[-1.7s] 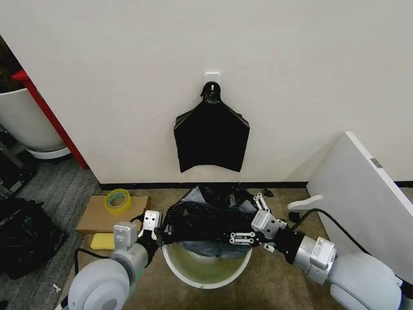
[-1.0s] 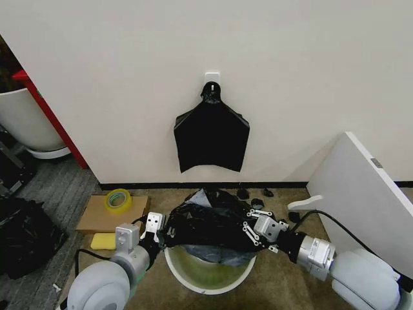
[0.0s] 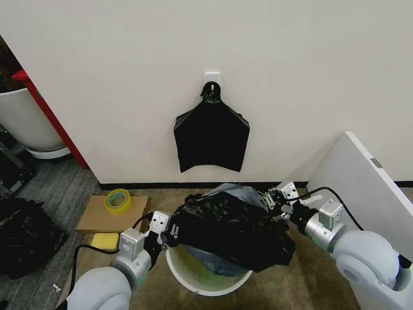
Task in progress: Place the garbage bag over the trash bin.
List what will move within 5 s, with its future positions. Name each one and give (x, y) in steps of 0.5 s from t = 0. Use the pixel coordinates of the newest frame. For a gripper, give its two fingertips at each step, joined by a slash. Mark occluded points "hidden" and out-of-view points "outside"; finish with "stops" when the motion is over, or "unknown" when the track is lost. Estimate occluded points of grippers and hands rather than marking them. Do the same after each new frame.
black garbage bag: (231, 230) (230, 224) (217, 212) (216, 212) (221, 216) (225, 218) (225, 218) (221, 217) (212, 219) (212, 218) (217, 218)
white-rimmed trash bin: (210, 249) (211, 241) (206, 234) (205, 233) (209, 238) (212, 241) (213, 241) (211, 237) (208, 228) (211, 221) (217, 214)
robot's left gripper: (181, 215)/(181, 215) (181, 210)/(181, 210) (174, 217)/(174, 217) (173, 218)/(173, 218) (176, 221)/(176, 221) (180, 223)/(180, 223) (180, 224)/(180, 224) (177, 223)/(177, 223) (174, 217)/(175, 217) (178, 212)/(178, 212) (185, 210)/(185, 210)
robot's right gripper: (254, 184)/(254, 184) (272, 177)/(271, 177) (253, 177)/(239, 188) (229, 230)/(211, 263) (221, 248)/(212, 268) (229, 243)/(220, 270) (226, 249)/(223, 256) (219, 251)/(219, 251) (209, 272)/(209, 272) (216, 269)/(215, 269) (228, 264)/(228, 264)

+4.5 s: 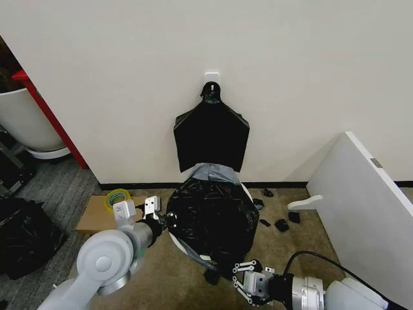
black garbage bag: (212, 218) (217, 218) (218, 221) (204, 209) (198, 207) (207, 217) (212, 220) (214, 222) (219, 221) (218, 210) (215, 211)
white-rimmed trash bin: (211, 221) (217, 214) (217, 216) (203, 205) (198, 204) (207, 215) (211, 217) (212, 220) (216, 223) (217, 212) (214, 212)
robot's left gripper: (178, 212)/(178, 212) (185, 210)/(185, 210) (183, 216)/(183, 216) (172, 204)/(172, 204) (162, 202)/(162, 202) (174, 210)/(174, 210) (179, 211)/(179, 211) (180, 212)/(180, 212) (184, 210)/(184, 210) (186, 194)/(186, 194) (182, 200)/(182, 200)
robot's right gripper: (216, 269)/(215, 269) (228, 264)/(228, 264) (236, 262)/(236, 263) (229, 260)/(227, 278) (224, 218)/(211, 257) (240, 189)/(225, 207) (236, 196)/(232, 200) (237, 194)/(237, 194) (256, 179)/(256, 179) (265, 194)/(265, 194) (271, 189)/(265, 192)

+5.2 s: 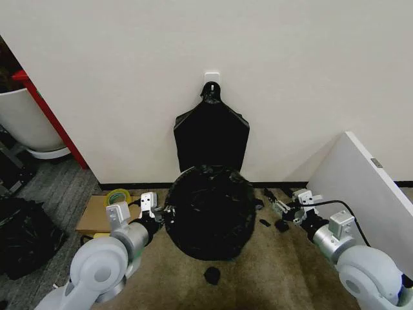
black garbage bag: (210, 212) (208, 209) (226, 218) (242, 227) (242, 226) (239, 221) (238, 219) (239, 220) (240, 225) (240, 228) (236, 226)
white-rimmed trash bin: (210, 213) (208, 210) (225, 219) (240, 228) (240, 228) (237, 224) (237, 222) (237, 223) (238, 228) (238, 230) (235, 228)
robot's left gripper: (176, 203)/(176, 203) (165, 201)/(166, 201) (195, 210)/(195, 210) (209, 210)/(209, 210) (205, 207)/(205, 207) (204, 205)/(204, 205) (202, 203)/(202, 203) (203, 201)/(203, 201) (200, 200)/(201, 200) (201, 202)/(201, 202) (201, 204)/(201, 204)
robot's right gripper: (280, 186)/(268, 191) (278, 179)/(252, 188) (245, 211)/(235, 215) (241, 223)/(241, 223) (231, 219)/(231, 219) (227, 207)/(227, 207) (221, 201)/(221, 201) stops

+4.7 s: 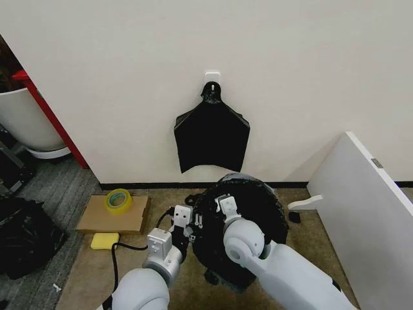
black garbage bag: (239, 229) (233, 225) (216, 213) (203, 207) (197, 205) (197, 204) (199, 206) (200, 206) (202, 204) stops
white-rimmed trash bin: (238, 231) (232, 226) (216, 214) (203, 208) (197, 205) (197, 205) (199, 206) (200, 206) (202, 205) stops
robot's left gripper: (202, 204)/(202, 204) (198, 204)/(198, 204) (182, 196)/(182, 196) (178, 204)/(179, 204) (164, 200)/(164, 200) (166, 199)/(166, 199) stops
robot's right gripper: (215, 198)/(215, 198) (220, 202)/(220, 202) (215, 201)/(205, 206) (245, 201)/(222, 209) (254, 219)/(230, 222) (239, 234)/(217, 238) (233, 231)/(224, 232) (231, 232)/(231, 232) (243, 230)/(243, 230) (247, 230)/(246, 230) (242, 239)/(230, 241)

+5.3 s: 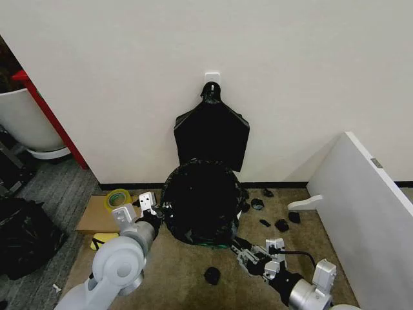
black garbage bag: (201, 203) (203, 202) (207, 204) (207, 205) (202, 211) (203, 213) (207, 211) stops
white-rimmed trash bin: (201, 203) (203, 203) (207, 205) (206, 206) (203, 213) (204, 215) (207, 214) stops
robot's left gripper: (171, 199)/(171, 199) (172, 199)/(172, 199) (175, 200)/(175, 200) (175, 203)/(176, 203) (172, 212)/(172, 212) (175, 215)/(177, 214) (170, 212)/(183, 206) (161, 197)/(184, 191) (135, 193)/(166, 195) (120, 210)/(155, 211) (121, 211)/(157, 212)
robot's right gripper: (235, 238)/(228, 240) (230, 239)/(230, 239) (237, 238)/(237, 238) (237, 242)/(237, 242) (263, 231)/(251, 231) (270, 229)/(247, 229) (268, 229)/(245, 229) (274, 223)/(249, 223) (299, 205)/(267, 206) (300, 203)/(266, 206) (298, 205)/(263, 207)

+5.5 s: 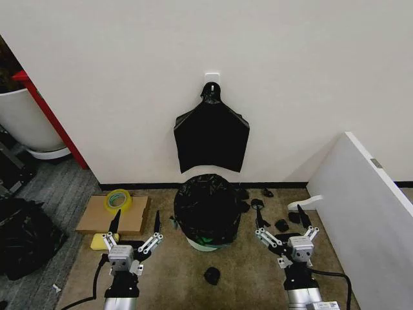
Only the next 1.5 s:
robot's left gripper: (121, 212)/(157, 213) (121, 211)/(156, 211) (118, 224)/(153, 223) (120, 219)/(155, 220)

